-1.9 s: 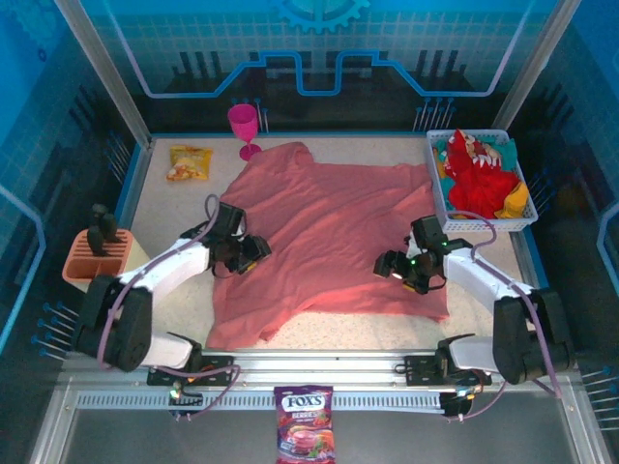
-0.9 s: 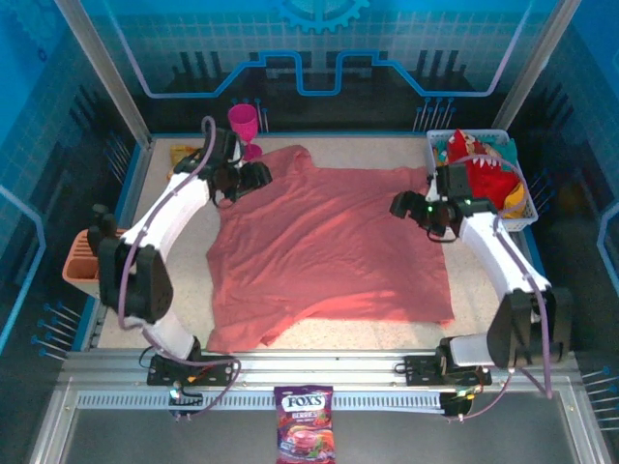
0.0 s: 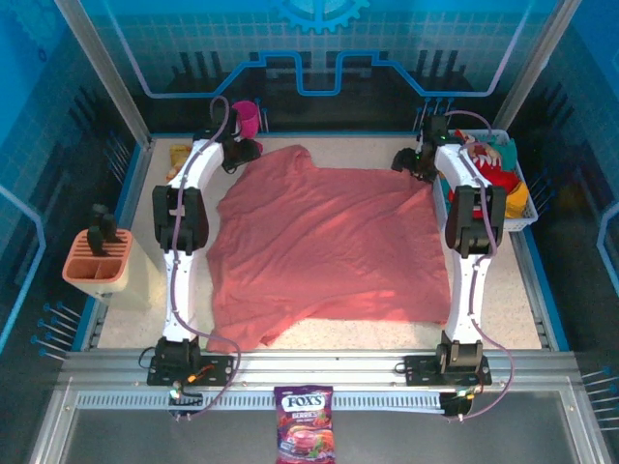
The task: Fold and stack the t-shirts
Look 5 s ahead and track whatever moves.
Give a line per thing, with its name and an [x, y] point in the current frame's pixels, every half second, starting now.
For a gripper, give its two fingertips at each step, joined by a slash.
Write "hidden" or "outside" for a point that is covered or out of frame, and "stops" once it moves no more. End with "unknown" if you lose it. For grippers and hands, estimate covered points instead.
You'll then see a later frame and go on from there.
coral red t-shirt: [320, 247] [320, 247] [320, 247] [321, 255] [321, 260] [321, 260] [321, 260] [322, 261] stops
robot's left gripper: [240, 162]/[254, 156] [240, 174]/[254, 169] [245, 184]/[251, 182] [235, 206]/[235, 205] [222, 224]/[238, 217] [222, 185]/[235, 178] [239, 198]/[250, 192] [257, 196]/[257, 196] [294, 227]/[302, 229] [255, 199]/[276, 197] [274, 212]/[290, 206]
robot's right gripper: [397, 169]/[416, 177] [393, 176]/[410, 182] [391, 182]/[392, 182] [397, 197]/[398, 197] [392, 190]/[412, 196] [397, 176]/[414, 180] [392, 194]/[394, 194] stops

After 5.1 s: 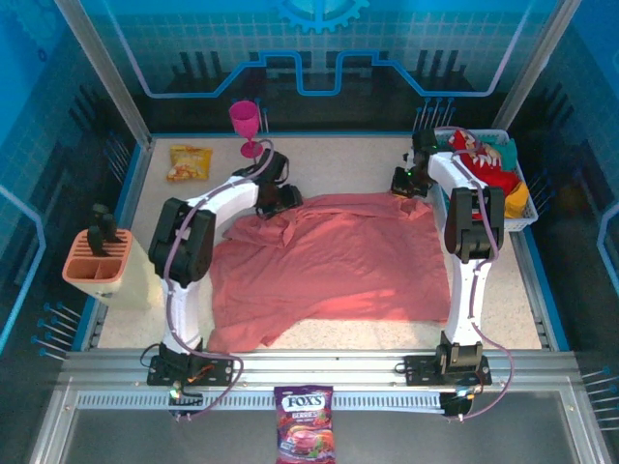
coral red t-shirt: [323, 265] [324, 265] [324, 265] [324, 265] [324, 265] [324, 265] [323, 260] [321, 254] [319, 252] stops
robot's left gripper: [282, 210]/[297, 204] [334, 222]/[352, 222] [295, 204]/[308, 203] [308, 208]/[318, 208] [306, 216]/[314, 217] [309, 214]/[309, 214] [273, 180]/[273, 180] [247, 143]/[248, 143] [249, 132]/[250, 132] [247, 114]/[247, 114] [230, 109]/[257, 114]
robot's right gripper: [395, 194]/[396, 195] [400, 196]/[401, 196] [400, 195]/[401, 195] [399, 195]/[400, 195] [399, 195]/[400, 195] [396, 192]/[404, 196] [399, 178]/[416, 186] [390, 197]/[410, 204] [386, 201]/[406, 208] [385, 216]/[405, 222] [384, 227]/[410, 235]

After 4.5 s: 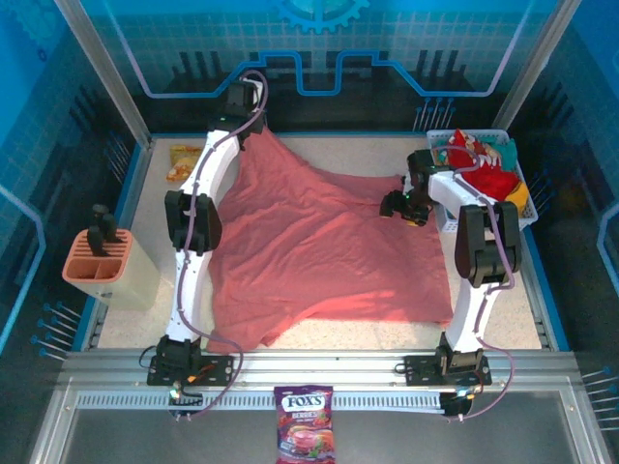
coral red t-shirt: [318, 246] [319, 247] [319, 248] [318, 248] [318, 248] [318, 248] [318, 248] [318, 248] [318, 248] [318, 243] [318, 231]
pink plastic goblet: hidden hidden [250, 147] [232, 175] [230, 174] [231, 171] [226, 163] [220, 158] stops
robot's left gripper: [247, 114]/[247, 114] [230, 109]/[257, 114] [217, 122]/[250, 124] [220, 144]/[249, 147] [207, 179]/[235, 175] [210, 197]/[230, 194] [198, 184]/[218, 180] [193, 190]/[215, 184] [230, 255]/[253, 246] [248, 253]/[268, 244] [245, 221]/[264, 212]
robot's right gripper: [385, 216]/[406, 222] [384, 228]/[410, 236] [392, 232]/[424, 241] [388, 233]/[419, 243] [382, 233]/[412, 243] [379, 232]/[409, 242] [379, 232]/[408, 242] [382, 235]/[412, 244] [393, 261]/[425, 272] [387, 259]/[417, 270] [385, 241]/[414, 252]

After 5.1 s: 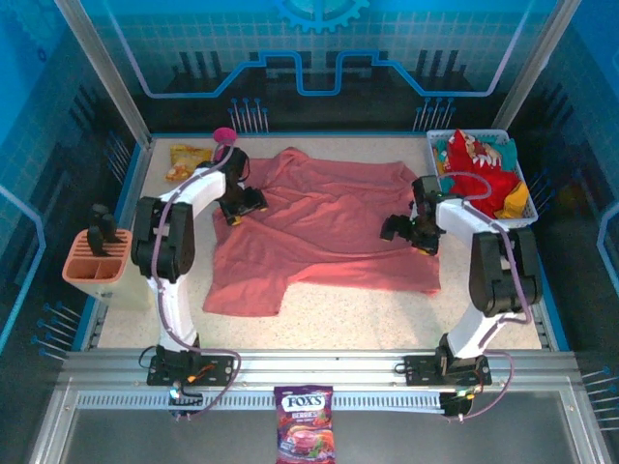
coral red t-shirt: [318, 228] [319, 229] [320, 230] [321, 230] [323, 229] [324, 228] [327, 223] [331, 213] [333, 207] [326, 213] [318, 219]
robot's left gripper: [242, 220]/[262, 211] [219, 271]/[241, 259] [208, 304]/[227, 290] [207, 301]/[218, 292] [210, 313]/[226, 302] [218, 315]/[231, 308] [227, 304]/[227, 304] [229, 228]/[229, 228] [185, 156]/[186, 156] [141, 126]/[141, 126] [175, 80]/[176, 80]
robot's right gripper: [387, 239]/[417, 250] [420, 265]/[443, 279] [424, 284]/[439, 296] [431, 286]/[432, 287] [440, 275]/[441, 275] [440, 273]/[440, 274] [440, 270]/[441, 270] [458, 228]/[459, 228] [498, 173]/[498, 174] [512, 159]/[513, 159] [488, 160]/[489, 160]

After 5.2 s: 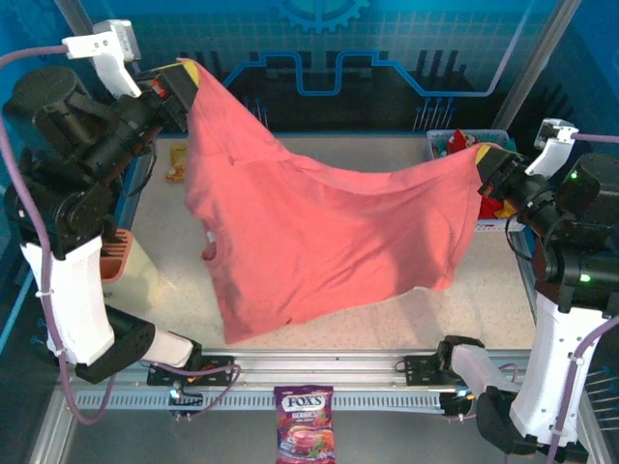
coral red t-shirt: [315, 221] [315, 185] [294, 219] [317, 259] [319, 261] [320, 262] [320, 273] [321, 277] stops
robot's left gripper: [190, 67]/[191, 67] [172, 57]/[172, 57] [71, 72]/[71, 72] [201, 58]/[201, 58] [230, 142]/[230, 142] [227, 139]/[228, 139] [219, 188]/[219, 187] [218, 233]/[218, 232] [216, 248]/[216, 248] [216, 260]/[216, 260] [216, 265]/[217, 264]
robot's right gripper: [484, 148]/[484, 149] [499, 147]/[500, 147] [524, 165]/[525, 165] [461, 155]/[462, 155] [419, 175]/[419, 176] [413, 168]/[414, 168] [420, 198]/[420, 198] [425, 214]/[425, 214] [428, 224]/[429, 224] [427, 232]/[428, 233] [375, 225]/[399, 231]

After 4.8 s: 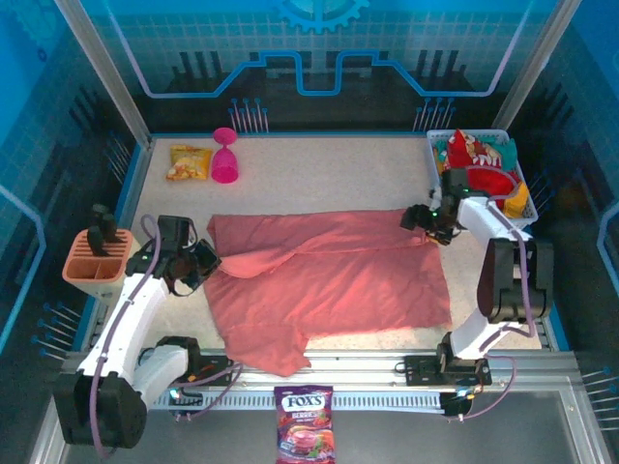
robot's left gripper: [217, 264]/[217, 264] [217, 286]/[220, 283] [237, 265]/[249, 259] [286, 264]/[290, 264] [273, 259]/[276, 259] [267, 257]/[272, 258] [279, 261]/[283, 261] [272, 271]/[276, 271] [269, 266]/[274, 267] stops
robot's right gripper: [405, 227]/[427, 237] [371, 226]/[395, 231] [389, 221]/[413, 229] [397, 221]/[420, 231] [397, 223]/[420, 234] [396, 226]/[418, 236] stops

